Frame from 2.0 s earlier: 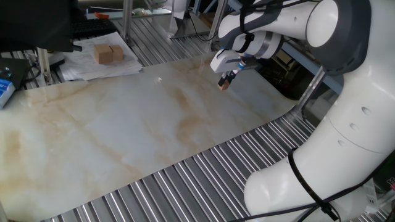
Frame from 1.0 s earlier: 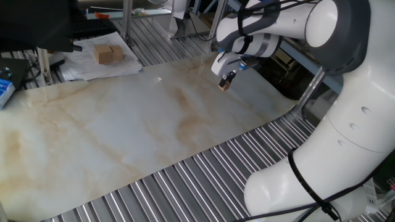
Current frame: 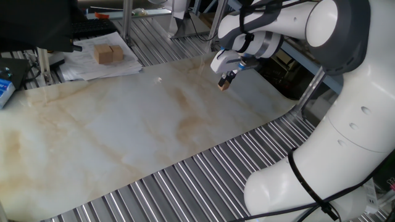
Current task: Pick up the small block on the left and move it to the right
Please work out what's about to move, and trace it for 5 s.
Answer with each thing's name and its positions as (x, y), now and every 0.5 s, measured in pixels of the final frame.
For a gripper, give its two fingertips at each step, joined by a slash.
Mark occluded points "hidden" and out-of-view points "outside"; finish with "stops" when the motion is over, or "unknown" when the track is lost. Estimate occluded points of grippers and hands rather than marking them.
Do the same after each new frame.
small wooden block: (223, 85) (218, 88) (212, 90) (207, 92) (202, 97) (196, 105) (190, 109) (181, 112) (173, 112) (172, 107) (169, 106)
gripper: (226, 84)/(221, 85) (221, 87)/(217, 88) (216, 88)/(212, 89) (211, 91)/(207, 92) (204, 96)/(199, 97) (199, 102)/(194, 102) (191, 109)/(185, 110) (184, 110)/(177, 111) (176, 111)/(170, 112) (174, 106)/(167, 106) (172, 104)/(166, 104)

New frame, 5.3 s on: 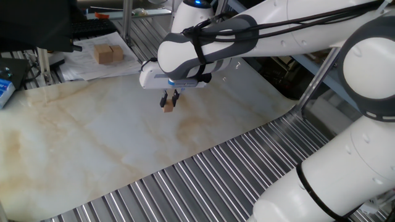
small wooden block: (168, 106) (167, 107) (166, 107) (165, 108) (165, 108) (165, 108) (164, 109) (161, 110) (155, 109) (146, 109) (139, 111)
gripper: (171, 105)/(164, 105) (169, 106)/(162, 106) (168, 106)/(161, 107) (168, 106)/(161, 107) (168, 106)/(161, 107) (168, 105)/(162, 108) (167, 106)/(161, 108) (162, 108)/(156, 110) (155, 106)/(149, 108) (147, 107)/(140, 109) (140, 110)/(133, 111)

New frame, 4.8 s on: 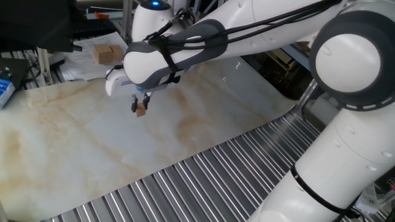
small wooden block: (140, 110) (137, 114) (132, 116) (128, 116) (127, 116) (126, 114) (124, 112) (125, 112) (127, 113) stops
gripper: (143, 108)/(136, 109) (139, 112)/(132, 114) (133, 114)/(126, 116) (130, 114)/(123, 116) (129, 115)/(122, 116) (127, 111)/(120, 113) (126, 109)/(120, 112) (127, 110)/(121, 112) (128, 110)/(122, 113) (131, 113)/(124, 115) (131, 113)/(124, 115)

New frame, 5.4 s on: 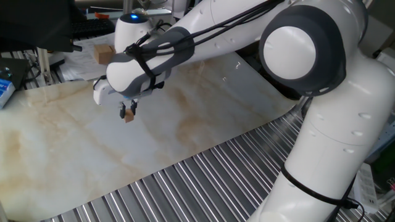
small wooden block: (128, 115) (128, 118) (127, 121) (125, 124) (122, 127) (121, 128) stops
gripper: (131, 113)/(124, 115) (129, 114)/(123, 116) (131, 115)/(124, 117) (126, 123)/(120, 125) (123, 125)/(117, 127) (123, 126)/(116, 128) stops

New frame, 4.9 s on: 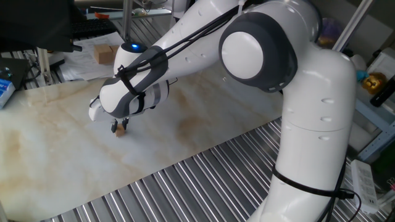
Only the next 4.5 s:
gripper: (121, 128)/(115, 130) (121, 129)/(115, 130) (121, 129)/(115, 130) (121, 129)/(115, 130) (121, 129)/(115, 130) (121, 129)/(115, 130) (127, 128)/(108, 132) stops

